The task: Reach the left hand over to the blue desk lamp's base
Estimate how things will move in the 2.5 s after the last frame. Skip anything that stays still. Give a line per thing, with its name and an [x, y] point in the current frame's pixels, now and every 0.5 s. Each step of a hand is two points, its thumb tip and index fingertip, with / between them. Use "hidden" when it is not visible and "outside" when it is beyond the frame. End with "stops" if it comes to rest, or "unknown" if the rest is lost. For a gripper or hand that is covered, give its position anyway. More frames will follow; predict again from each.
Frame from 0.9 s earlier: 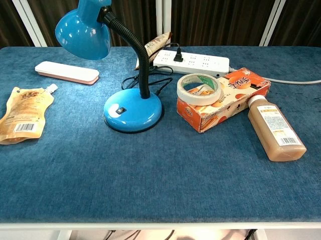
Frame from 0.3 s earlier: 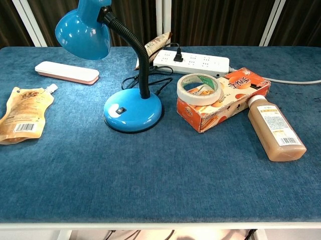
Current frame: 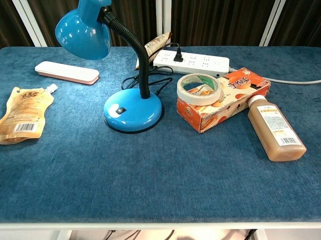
left robot hand: outside [64, 146]/[96, 82] [87, 154]/[114, 101] [92, 158]/[118, 108] [96, 158]/[123, 109] [96, 156]/[122, 107]

